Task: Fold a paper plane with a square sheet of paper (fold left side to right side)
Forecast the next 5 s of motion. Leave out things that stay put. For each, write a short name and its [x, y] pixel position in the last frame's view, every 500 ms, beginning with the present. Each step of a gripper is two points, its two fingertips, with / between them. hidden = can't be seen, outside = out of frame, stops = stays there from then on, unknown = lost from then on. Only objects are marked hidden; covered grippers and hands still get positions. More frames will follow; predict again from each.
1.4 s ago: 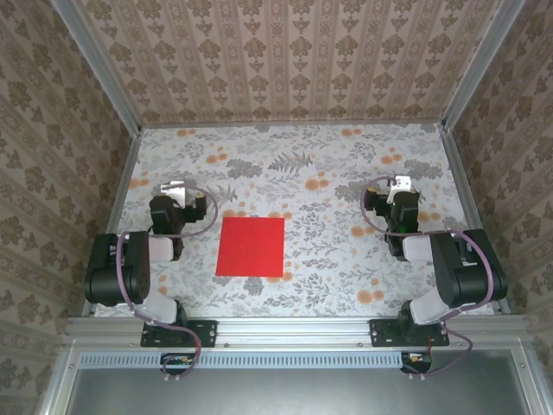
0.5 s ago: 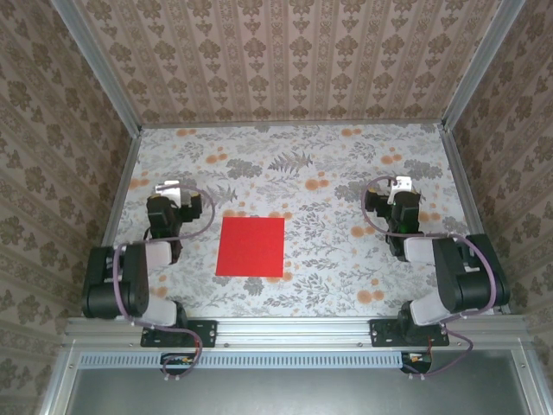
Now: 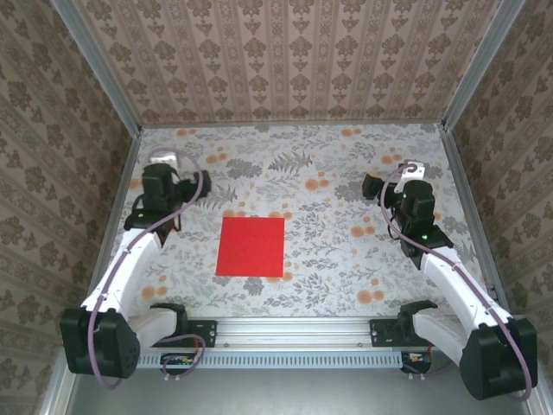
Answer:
red paper sheet: [251, 246] [258, 242] [266, 238] [273, 234] [279, 230] [285, 226] [288, 225] [289, 223] [293, 214] [297, 205] [302, 191]
robot's left gripper: [171, 182]/[201, 175] [240, 233]/[255, 235] [261, 241]/[269, 242] [289, 223]/[296, 224] [259, 213]/[271, 211] [257, 231]/[266, 228] [261, 236]/[270, 233] [263, 234]/[271, 232] [260, 227]/[270, 224] [238, 191]/[251, 188] [256, 171]/[262, 179]
robot's right gripper: [371, 175]/[403, 180] [349, 202]/[380, 203] [347, 204]/[378, 205] [345, 205]/[375, 207] [321, 200]/[350, 201] [298, 200]/[325, 199] [291, 208]/[319, 207] [288, 213]/[311, 211] [287, 220]/[296, 220] [293, 195]/[299, 195] [298, 183]/[300, 180]

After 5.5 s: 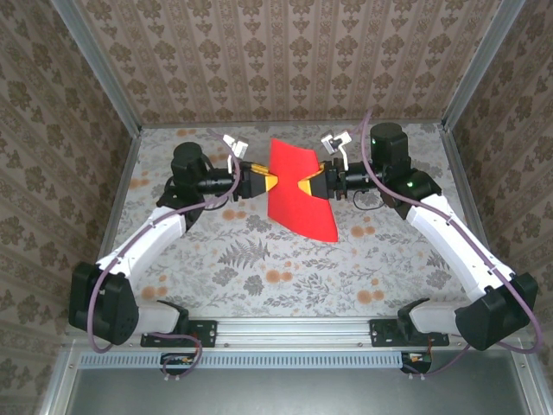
red paper sheet: [301, 191] [299, 206] [298, 220] [292, 234] [291, 235] [297, 236] [298, 235] stops
robot's left gripper: [276, 176]/[277, 180] [275, 179]/[275, 179] [273, 210]/[273, 210] [265, 229]/[265, 229] [264, 229]/[264, 229] [277, 223]/[285, 220] [288, 227]/[293, 225] [290, 226]/[292, 225] [290, 225]/[291, 225] [286, 226]/[290, 225] [278, 228]/[290, 225]
robot's right gripper: [299, 184]/[300, 180] [310, 177]/[318, 171] [319, 192]/[335, 190] [314, 222]/[317, 223] [315, 231]/[317, 231] [314, 231]/[315, 231] [313, 231]/[315, 231] [300, 218]/[311, 222] [297, 222]/[303, 225] [300, 226]/[301, 226] [312, 228]/[312, 228]

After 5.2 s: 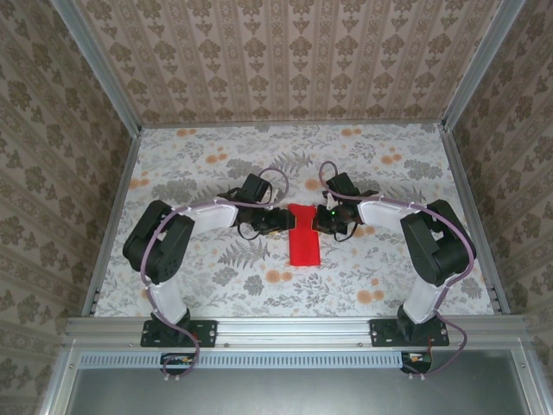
robot's right gripper: [314, 229]/[314, 229] [314, 229]/[316, 229] [326, 213]/[342, 218] [333, 212]/[354, 218] [333, 212]/[354, 218] [331, 213]/[351, 219] [327, 214]/[345, 221] [325, 215]/[343, 222] [325, 220]/[339, 224] [312, 228]/[314, 229] [312, 234]/[313, 235]

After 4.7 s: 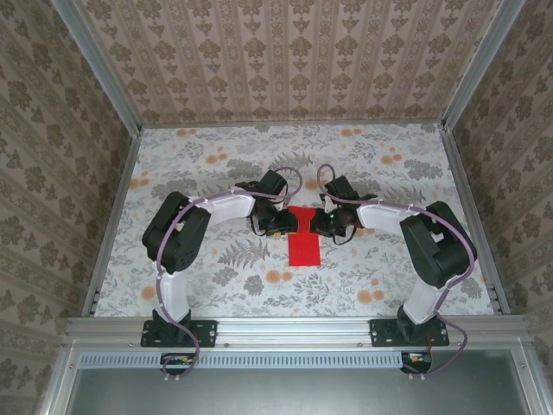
robot's left gripper: [283, 234]/[294, 233] [283, 232]/[295, 231] [297, 224]/[302, 224] [298, 237]/[301, 236] [291, 239]/[292, 238] [286, 230]/[288, 230] [298, 237]/[300, 237] [298, 239]/[299, 238] [298, 238]/[299, 238] [296, 241]/[298, 240] [292, 260]/[293, 259]
robot's right gripper: [311, 231]/[313, 231] [312, 234]/[313, 235] [312, 234]/[313, 235] [312, 234]/[313, 235] [312, 235]/[313, 235] [312, 235]/[313, 235] [312, 235]/[313, 235] [311, 231]/[311, 231] [300, 221]/[301, 221] stops

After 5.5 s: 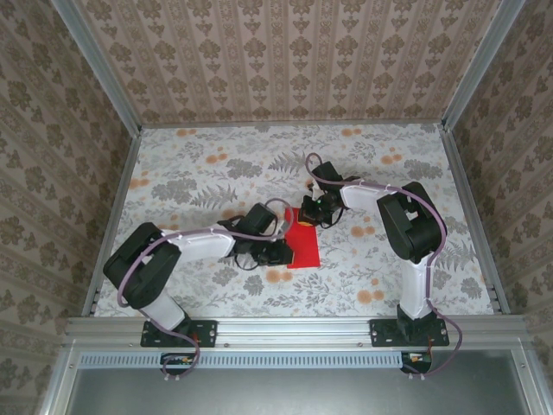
robot's left gripper: [288, 262]/[291, 262] [295, 234]/[298, 233] [294, 239]/[297, 239] [295, 239]/[298, 239] [296, 239]/[298, 239] [296, 231]/[299, 230] [294, 232]/[297, 231] [289, 221]/[291, 221] [286, 207]/[288, 206] [273, 199]/[276, 198] [289, 221]/[292, 221]
robot's right gripper: [300, 222]/[301, 222] [300, 222]/[301, 222] [299, 222]/[301, 222] [308, 224]/[309, 225] [311, 252]/[312, 252] [312, 252]/[312, 252] [312, 253]/[312, 253] [312, 253]/[312, 253] [312, 253]/[312, 253] [309, 249]/[314, 250] [318, 235]/[330, 238]

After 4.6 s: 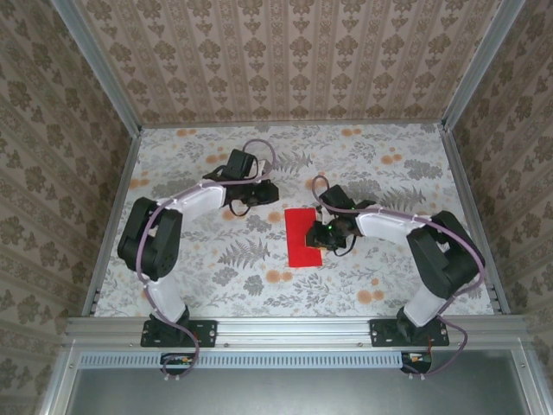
robot's left gripper: [274, 198]/[278, 198] [288, 223]/[291, 223] [288, 224]/[291, 224] [289, 225]/[292, 225] [288, 223]/[293, 223] [274, 214]/[286, 216] [275, 234]/[289, 241] [304, 239]/[319, 255] [306, 242]/[322, 260] [311, 251]/[311, 251] [306, 245]/[306, 245]
robot's right gripper: [309, 245]/[316, 246] [318, 236]/[330, 240] [315, 249]/[325, 253] [314, 251]/[322, 255] [311, 248]/[320, 252] [302, 233]/[310, 237] [306, 224]/[307, 225] [306, 220]/[306, 220] [306, 221]/[307, 221] [306, 221]/[307, 221] [308, 203]/[319, 209]

